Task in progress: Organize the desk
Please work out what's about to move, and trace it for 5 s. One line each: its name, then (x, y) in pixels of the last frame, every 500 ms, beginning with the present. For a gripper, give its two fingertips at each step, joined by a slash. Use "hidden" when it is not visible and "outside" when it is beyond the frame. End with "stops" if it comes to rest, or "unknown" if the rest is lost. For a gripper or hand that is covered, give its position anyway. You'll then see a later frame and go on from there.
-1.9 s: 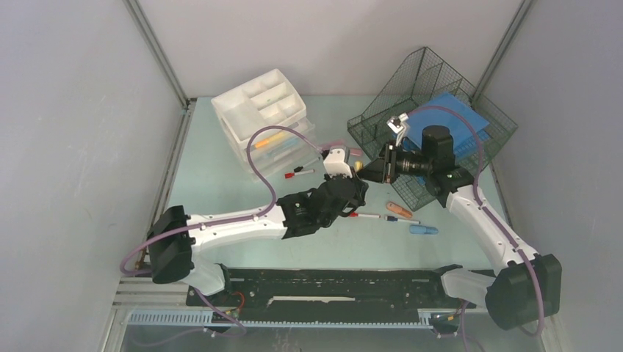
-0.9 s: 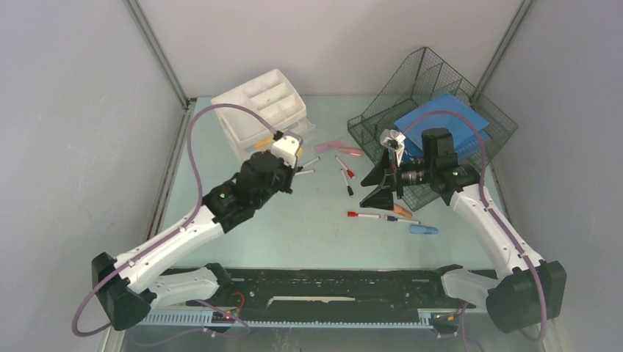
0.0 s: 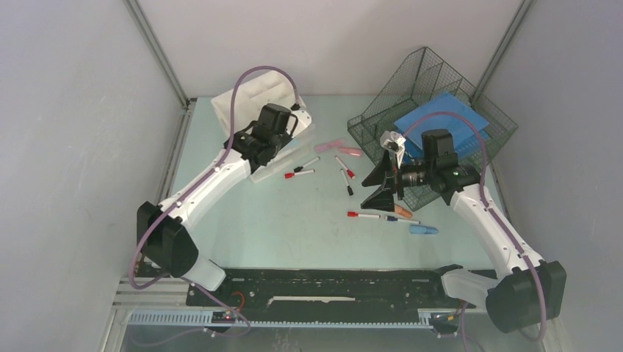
robot's left gripper: (268, 138)/(269, 139) (260, 128)/(272, 141) (246, 128)/(272, 145) (227, 153)/(258, 165) (224, 150)/(256, 160) stops
robot's right gripper: (361, 204)/(362, 184) (361, 204)/(362, 185) (361, 205)/(364, 183) (345, 166)/(348, 142) (341, 160)/(339, 143) (333, 146)/(329, 130) (328, 144)/(326, 130) (333, 144)/(330, 129) (335, 146)/(331, 132) (336, 150)/(333, 139) (334, 151)/(332, 145)

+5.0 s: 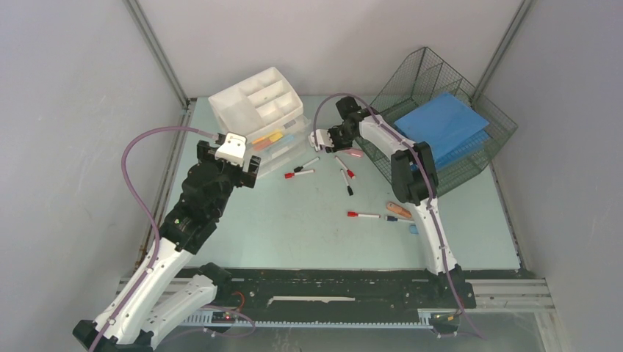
purple highlighter: (328, 148) hidden (328, 149) (328, 149) (326, 152) (325, 158) (324, 164) (324, 169) (320, 164) hidden hidden
red-capped white marker: (345, 166) (347, 170) (348, 170) (348, 170) (348, 170) (348, 171) (349, 172) (352, 178) stops
robot's left gripper: (220, 148)/(252, 158) (219, 148)/(252, 158) (219, 148)/(252, 158) (219, 148)/(252, 158) (221, 150)/(253, 160) (220, 150)/(252, 160) (220, 150)/(252, 160) (220, 150)/(252, 160) (216, 150)/(249, 158) (198, 152)/(233, 155) (192, 152)/(229, 154)
robot's right gripper: (334, 151)/(332, 146) (330, 164)/(328, 159) (335, 159)/(333, 149) (332, 152)/(330, 141) (331, 151)/(330, 146) (326, 162)/(324, 157) (327, 167)/(326, 162) (328, 172)/(328, 169) (326, 167)/(325, 164) (308, 147)/(307, 144) (283, 132)/(282, 129)

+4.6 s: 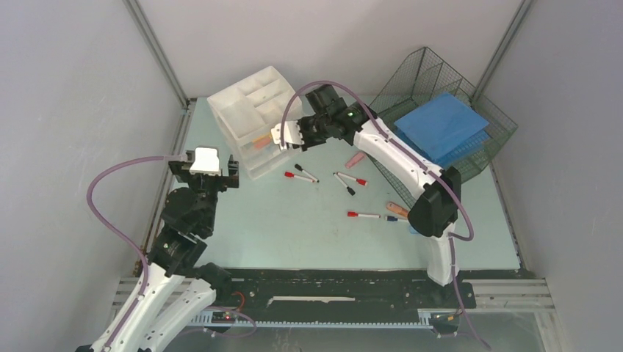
robot's left gripper: (195, 152)/(231, 154) (192, 152)/(228, 153) (191, 151)/(228, 153) (193, 151)/(229, 153) (213, 149)/(247, 155) (244, 148)/(274, 156) (270, 164)/(294, 167) (292, 153)/(293, 153) (271, 136)/(279, 141) (266, 131)/(280, 138) (262, 151)/(286, 152)
robot's right gripper: (300, 140)/(299, 136) (280, 133)/(279, 129) (280, 136)/(275, 122) (297, 156)/(293, 139) (361, 212)/(356, 195) (376, 225)/(372, 208) stops

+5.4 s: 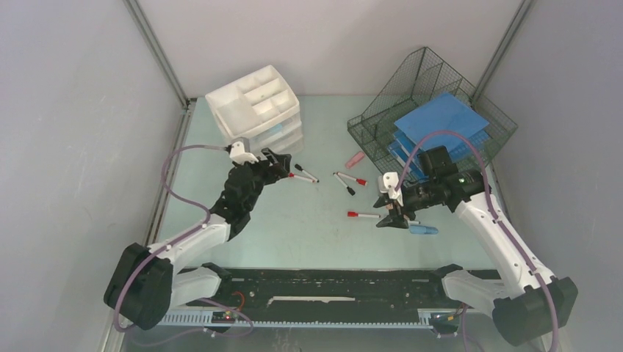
white drawer organizer: (255, 120) (255, 120) (255, 120) (254, 120) (244, 122) (239, 138) (239, 146) stops
robot's left gripper: (269, 160)/(288, 154) (243, 104)/(274, 110) (260, 116)/(276, 129) (256, 121)/(267, 130) (259, 132)/(259, 132) (257, 135)/(257, 135) (254, 140)/(254, 140) (254, 143)/(254, 143) (254, 145)/(254, 145) (252, 141)/(252, 141) (248, 140)/(248, 140)
robot's right gripper: (377, 225)/(374, 207) (352, 225)/(349, 210) (345, 216)/(343, 201) (345, 215)/(343, 202) (341, 214)/(340, 201) (304, 174)/(305, 167) (277, 151)/(281, 150) (270, 151)/(275, 155) (268, 148)/(270, 155) (282, 146)/(282, 153) (289, 148)/(289, 155)

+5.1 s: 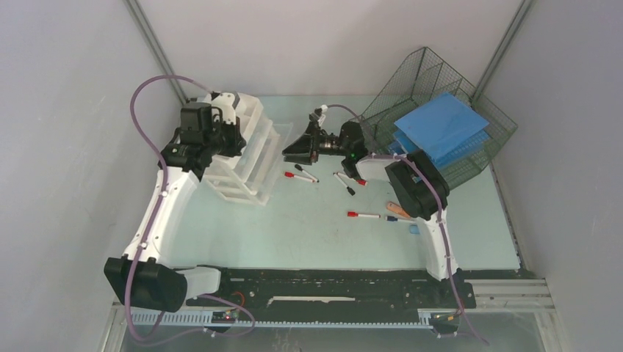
white drawer organizer: (235, 149) (206, 150) (201, 151) stops
robot's left gripper: (243, 142)/(243, 142) (228, 153)/(228, 153) (204, 142)/(231, 144) (227, 150)/(253, 150) (273, 179)/(294, 179) (293, 189)/(317, 184) (329, 188)/(351, 195) (340, 155)/(358, 160) (347, 160)/(361, 164) (349, 163)/(359, 165) (351, 168)/(353, 169)
robot's right gripper: (282, 152)/(283, 158) (272, 165)/(276, 168) (289, 172)/(292, 164) (346, 213)/(345, 192) (376, 216)/(378, 191) stops

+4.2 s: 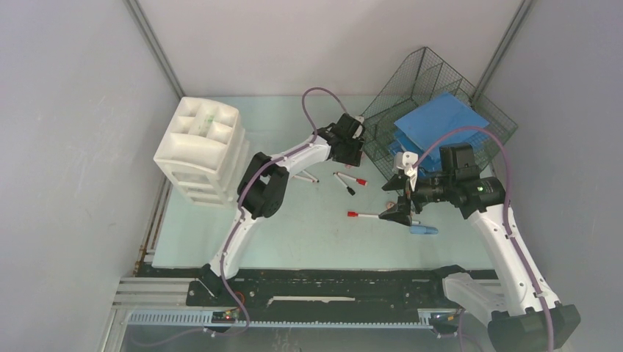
pink highlighter: (355, 159) hidden hidden hidden hidden hidden hidden hidden hidden hidden (242, 177)
robot's left gripper: (348, 162)/(359, 165) (348, 165)/(357, 168) (351, 168)/(352, 169) (336, 164)/(337, 165) (299, 168)/(301, 169) (259, 172)/(261, 172) (235, 177)/(242, 177) (235, 169)/(253, 169) (249, 185)/(276, 187) (245, 181)/(272, 187) (235, 188)/(263, 194)
robot's right gripper: (380, 214)/(383, 189) (380, 215)/(383, 189) (380, 216)/(383, 190) (379, 216)/(382, 190) (379, 217)/(382, 191) (379, 217)/(381, 191) (379, 216)/(382, 191) (380, 216)/(383, 190) (381, 224)/(381, 197) (386, 221)/(383, 198) (389, 214)/(389, 201)

